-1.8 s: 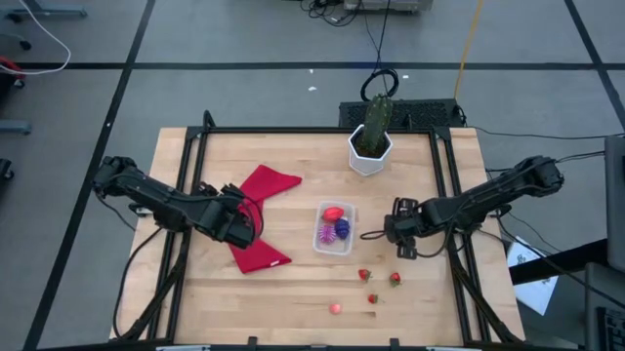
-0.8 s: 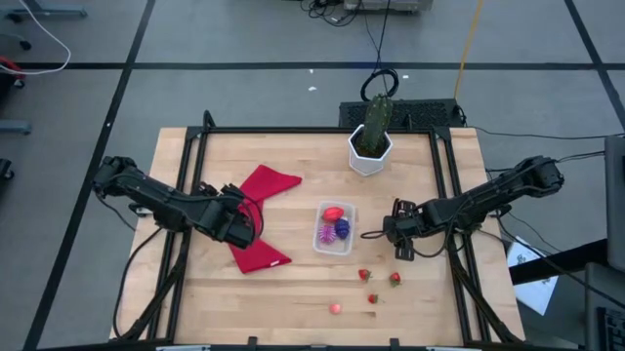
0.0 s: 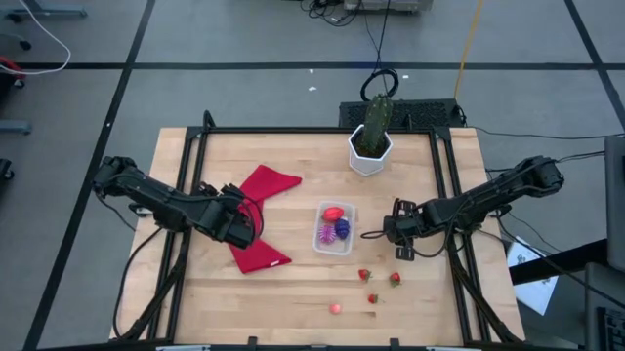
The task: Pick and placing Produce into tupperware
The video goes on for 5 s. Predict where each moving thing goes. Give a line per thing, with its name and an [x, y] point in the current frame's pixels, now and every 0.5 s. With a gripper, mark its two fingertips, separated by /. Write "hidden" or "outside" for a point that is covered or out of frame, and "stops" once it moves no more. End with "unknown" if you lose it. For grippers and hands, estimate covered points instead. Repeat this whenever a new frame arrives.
small pink fruit: hidden hidden [355, 239] hidden hidden hidden hidden hidden [343, 245] hidden hidden
robot's right gripper: [393, 238]/[393, 232] [370, 238]/[369, 232] [350, 243]/[348, 236] [342, 248]/[340, 242] [346, 249]/[345, 242] [346, 249]/[344, 243] [345, 249]/[343, 243] [344, 250]/[342, 241] [342, 250]/[338, 240] [348, 252]/[344, 241] [369, 281]/[365, 270]

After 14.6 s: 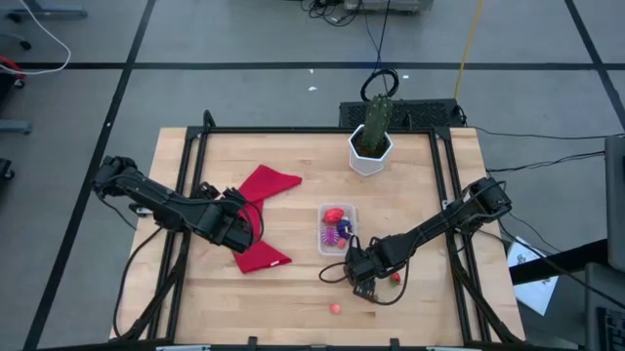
robot's right gripper: [361, 281]/[366, 267] [362, 278]/[366, 269] [364, 280]/[367, 271] [365, 281]/[368, 273] [364, 278]/[367, 269] [357, 263]/[359, 254] [343, 247]/[345, 238] [337, 239]/[339, 230] stops

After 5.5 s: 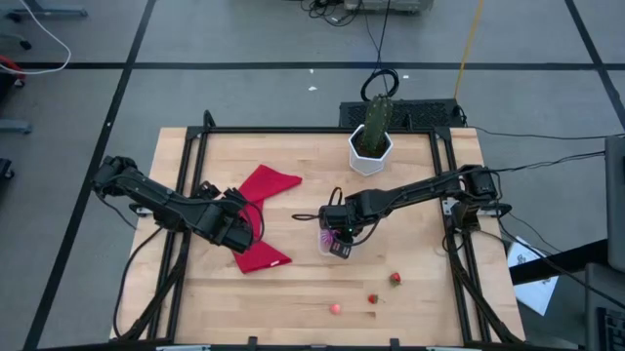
robot's right gripper: [339, 240]/[342, 231] [339, 240]/[342, 231] [339, 240]/[342, 231] [338, 240]/[342, 231] [338, 241]/[342, 230] [341, 256]/[344, 243] [387, 267]/[394, 255] [387, 281]/[400, 276] [379, 285]/[392, 282] [369, 277]/[381, 275] [380, 280]/[392, 276]

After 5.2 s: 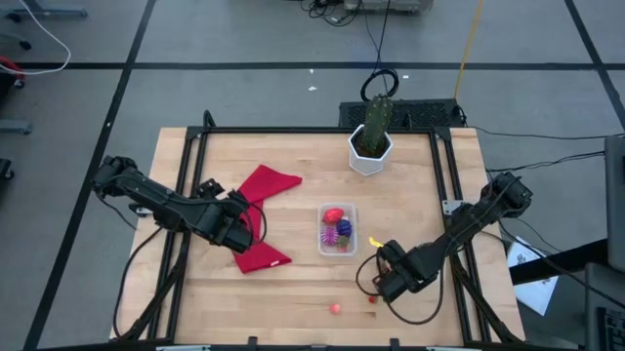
robot's right gripper: [391, 275]/[402, 267] [394, 278]/[398, 265] [388, 282]/[391, 269] [391, 277]/[392, 264] [381, 276]/[382, 262] [381, 274]/[384, 261] [381, 277]/[383, 265] stops

